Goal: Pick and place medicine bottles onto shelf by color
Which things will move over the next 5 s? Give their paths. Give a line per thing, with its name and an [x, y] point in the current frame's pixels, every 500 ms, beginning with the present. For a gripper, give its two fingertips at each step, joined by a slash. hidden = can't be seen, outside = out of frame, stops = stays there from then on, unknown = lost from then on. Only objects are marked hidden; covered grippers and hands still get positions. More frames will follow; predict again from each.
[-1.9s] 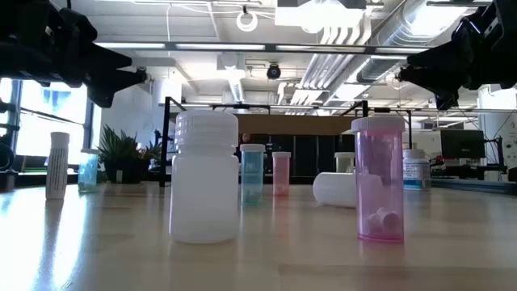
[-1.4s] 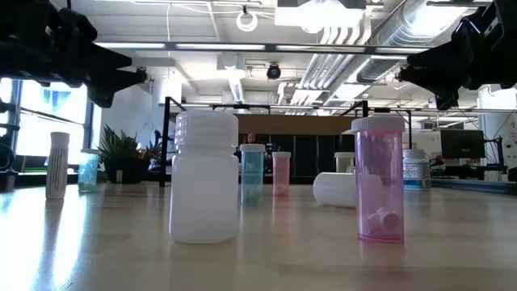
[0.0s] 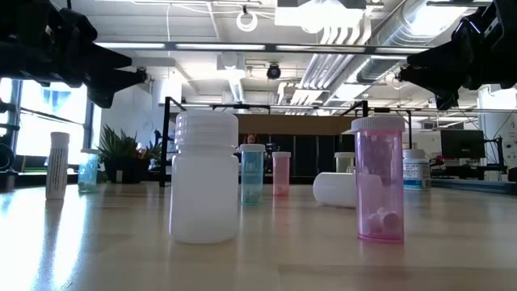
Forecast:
robot's left gripper: [142, 78]/[132, 64] [142, 80]/[135, 58] [141, 94]/[138, 67] [143, 56]/[134, 24] [131, 62]/[123, 42] [124, 110]/[124, 96] [99, 110]/[111, 102] [79, 127]/[97, 125] [76, 143]/[93, 145] [82, 156]/[96, 160] [86, 157]/[96, 161]

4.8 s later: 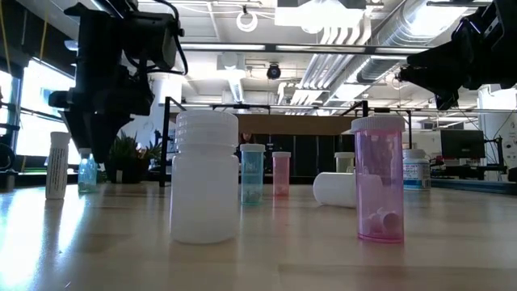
small blue pill bottle: [88, 171] [88, 171] [85, 167] [146, 86] [196, 38] [207, 41] [206, 64] [207, 86] [210, 100] stops
robot's left gripper: [85, 157]/[97, 161] [86, 158]/[92, 160] [85, 153]/[89, 153] [154, 73]/[159, 69] [194, 30]/[199, 26] [204, 41]/[210, 38] [204, 68]/[209, 66] [204, 82]/[209, 81] [207, 97]/[212, 96] stops

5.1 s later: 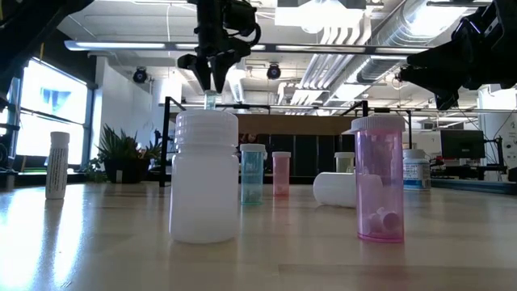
robot's left gripper: [208, 94]/[217, 92] [222, 71]/[232, 67] [234, 27]/[240, 17] outside outside outside outside outside outside outside outside
robot's right gripper: [406, 64]/[400, 77] [406, 64]/[400, 77] [405, 62]/[400, 76] [406, 43]/[400, 60] outside/[409, 16] outside/[402, 3] outside/[385, 16] [365, 7]/[365, 25] [351, 28]/[353, 45] [349, 88]/[350, 98] [350, 131]/[350, 135]

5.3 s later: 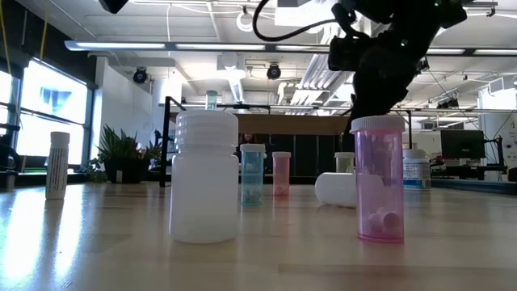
yellow pill bottle: [344, 171] [344, 171] [344, 171] [344, 171] [340, 165] [318, 134] [297, 87] [301, 73] [319, 85] [321, 107] [321, 113]
robot's left gripper: outside outside outside outside outside outside [159, 12]/[157, 1] [166, 23]/[166, 13] [168, 28]/[169, 19] stops
robot's right gripper: [345, 143]/[345, 145] [343, 153]/[344, 153] [340, 164]/[342, 163] [342, 166]/[344, 166] [342, 166]/[344, 166] [312, 119]/[316, 123] [289, 69]/[293, 73] [298, 56]/[302, 59] [321, 77]/[326, 79] [317, 103]/[322, 105] [318, 109]/[322, 110]

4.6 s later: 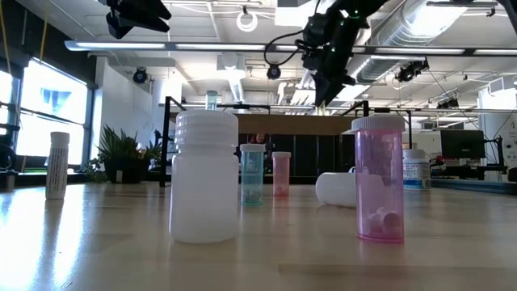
robot's left gripper: [169, 29]/[170, 20] [169, 30]/[170, 21] [169, 30]/[170, 21] [168, 34]/[172, 20] [169, 32]/[174, 17] [165, 40]/[173, 22] [143, 61]/[150, 43] [102, 84]/[108, 63] [72, 108]/[93, 94] [64, 127]/[88, 119] [48, 142]/[70, 140]
robot's right gripper: [317, 107]/[321, 108] [319, 109]/[323, 110] [319, 109]/[326, 110] [320, 104]/[327, 105] [317, 96]/[324, 97] [314, 80]/[321, 82] [313, 71]/[320, 73] [313, 71]/[320, 73] [314, 72]/[322, 75] stops

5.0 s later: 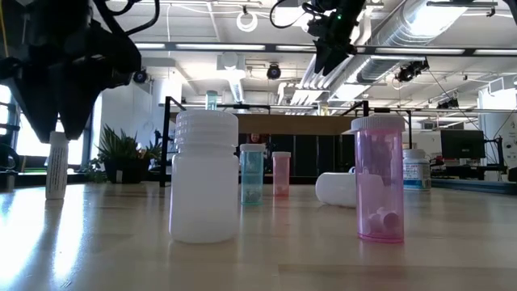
slim white medicine tube: [57, 166] [57, 166] [54, 166] [95, 137] [144, 98] [185, 57] [192, 56] [196, 81] [190, 87] [187, 95] [187, 96]
robot's left gripper: [48, 142]/[70, 140] [49, 154]/[62, 155] [52, 155]/[57, 155] [73, 137]/[78, 136] [153, 88]/[157, 85] [183, 49]/[187, 47] [195, 52]/[198, 52] [193, 81]/[197, 80] [188, 83]/[192, 81] [185, 91]/[189, 90] [185, 92]/[189, 91]

